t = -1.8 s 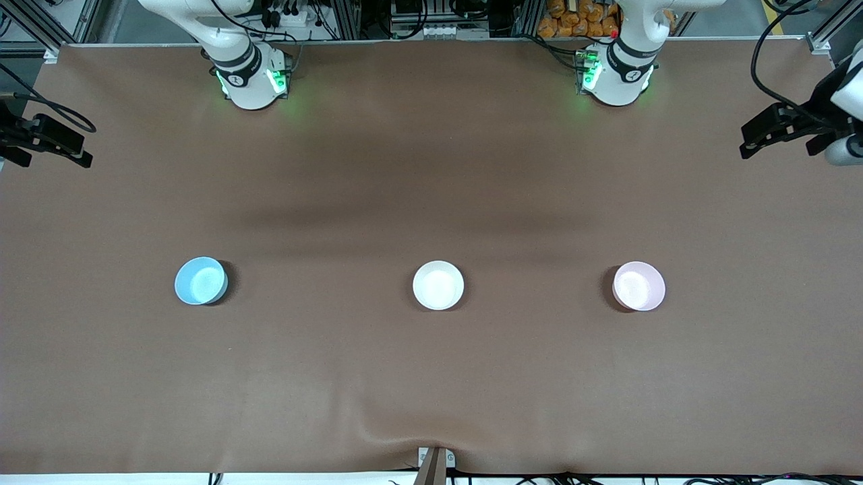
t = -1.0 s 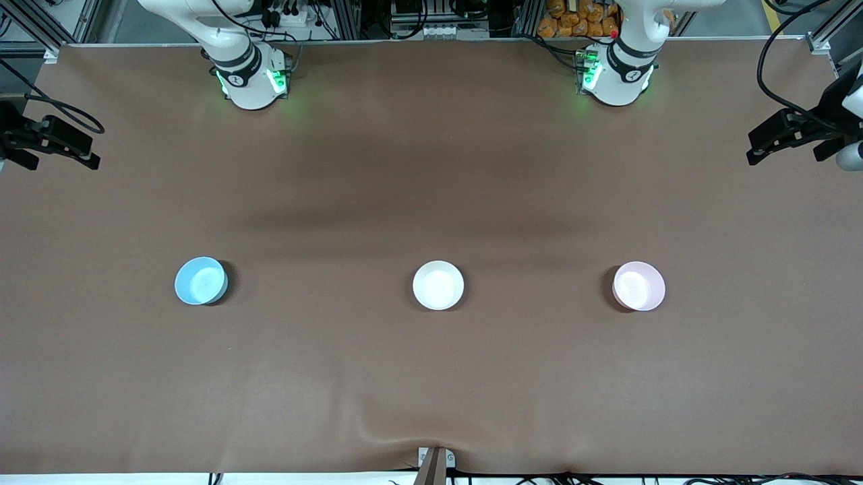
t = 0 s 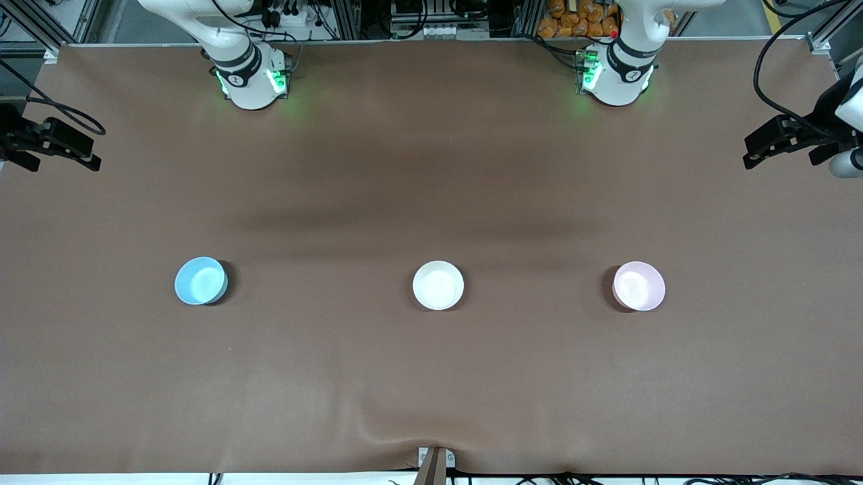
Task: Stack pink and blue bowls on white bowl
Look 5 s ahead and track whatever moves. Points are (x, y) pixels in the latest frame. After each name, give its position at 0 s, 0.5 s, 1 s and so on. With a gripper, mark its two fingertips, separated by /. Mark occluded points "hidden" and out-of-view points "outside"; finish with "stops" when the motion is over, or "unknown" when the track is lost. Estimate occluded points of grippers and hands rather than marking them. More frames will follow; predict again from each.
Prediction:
robot's left gripper: (748, 164)/(809, 160) (750, 168)/(810, 163) (749, 173)/(808, 168) (750, 187)/(806, 180) (750, 195)/(805, 189) (749, 203)/(803, 198) (735, 217)/(786, 213) (708, 230)/(756, 227) (694, 242)/(740, 240) (673, 256)/(717, 253) (657, 270)/(698, 267)
robot's right gripper: (41, 167)/(98, 166) (43, 171)/(98, 171) (73, 190)/(125, 188) (103, 204)/(153, 199) (107, 204)/(158, 198) (108, 205)/(158, 199) (109, 206)/(159, 200) (123, 213)/(170, 207) (138, 238)/(183, 233) (138, 254)/(183, 247) (134, 259)/(178, 249)

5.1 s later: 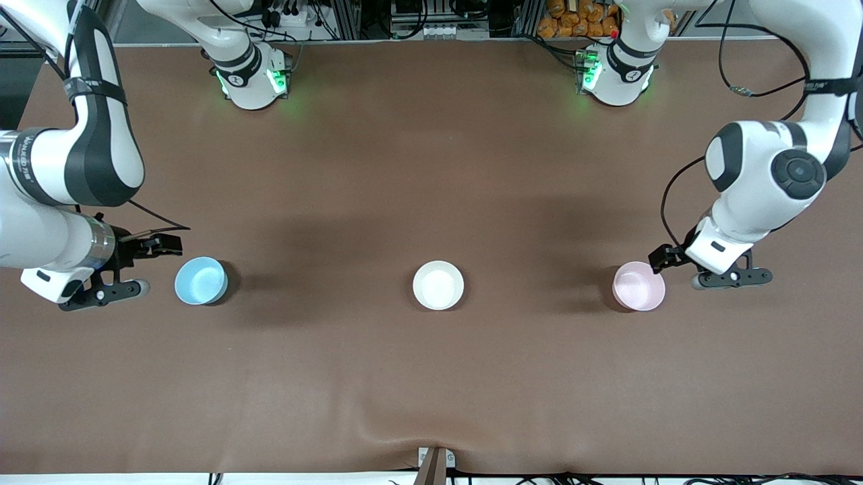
pink bowl: (639, 286) (639, 286) (639, 286) (637, 287) (594, 289) (520, 285) (470, 279) (454, 280) (439, 280) stops
blue bowl: (201, 280) (201, 280) (201, 280) (201, 280) (201, 280) (201, 280) (201, 280) (202, 279) (204, 279) (237, 273) (291, 264)
robot's left gripper: (655, 271)/(696, 268) (651, 282)/(688, 279) (644, 285)/(677, 282) (651, 288)/(658, 287) (621, 290)/(622, 290) (539, 288)/(540, 288) (474, 278)/(475, 278) (459, 275)/(460, 275) (458, 280)/(459, 280) (452, 290)/(474, 289) (599, 283)/(644, 274)
robot's right gripper: (134, 262)/(178, 252) (152, 290)/(194, 278) (144, 289)/(183, 279) (137, 290)/(172, 286) (146, 287)/(179, 286) (157, 286)/(188, 284) (165, 283)/(190, 281) (187, 282)/(187, 281) (184, 283)/(185, 283) (212, 282)/(213, 282) (268, 269)/(269, 269)

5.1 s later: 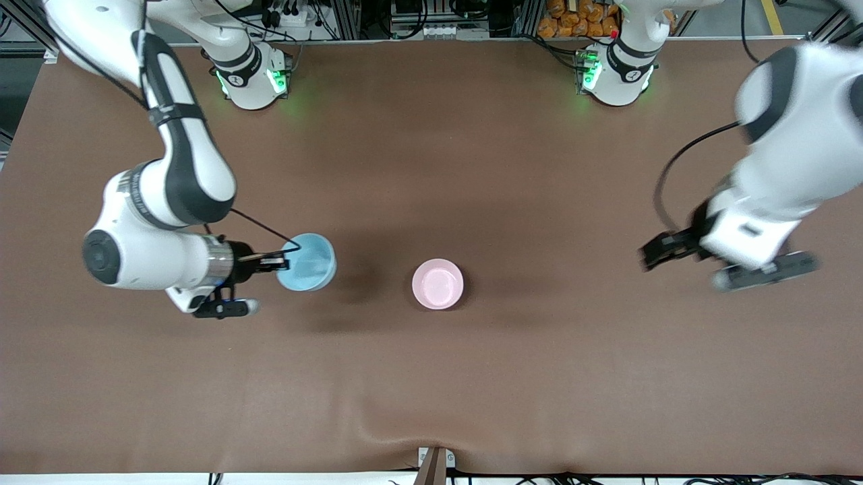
blue bowl: (306, 261) (361, 256) (412, 254) (425, 264) (430, 271) (431, 275) (431, 280) stops
robot's left gripper: (644, 267)/(691, 257) (748, 212)/(802, 202) (743, 180)/(800, 171) (733, 170)/(789, 161) (730, 167)/(785, 159) (730, 167)/(785, 159) (731, 169)/(786, 162) stops
robot's right gripper: (284, 265)/(285, 265) (339, 253)/(340, 253) (393, 249)/(394, 249) (410, 256)/(411, 257) (415, 262)/(415, 263) (413, 266)/(414, 266) (413, 273)/(414, 273) (415, 272)/(416, 273) (413, 265)/(428, 272) (382, 267)/(413, 280) (273, 270)/(305, 276)

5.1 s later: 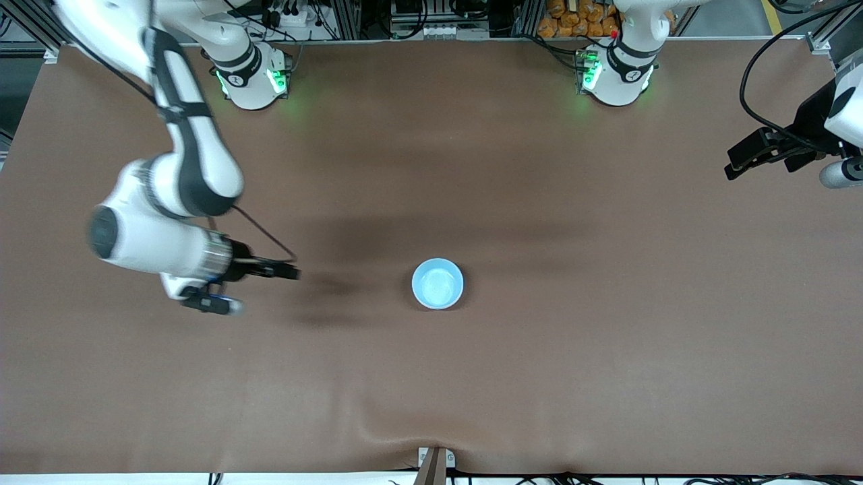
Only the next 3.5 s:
robot's right gripper: (261, 269)/(293, 273) (168, 252)/(203, 249) (112, 230)/(153, 222) (51, 218)/(102, 208) (2, 203)/(62, 193) outside/(46, 174) stops

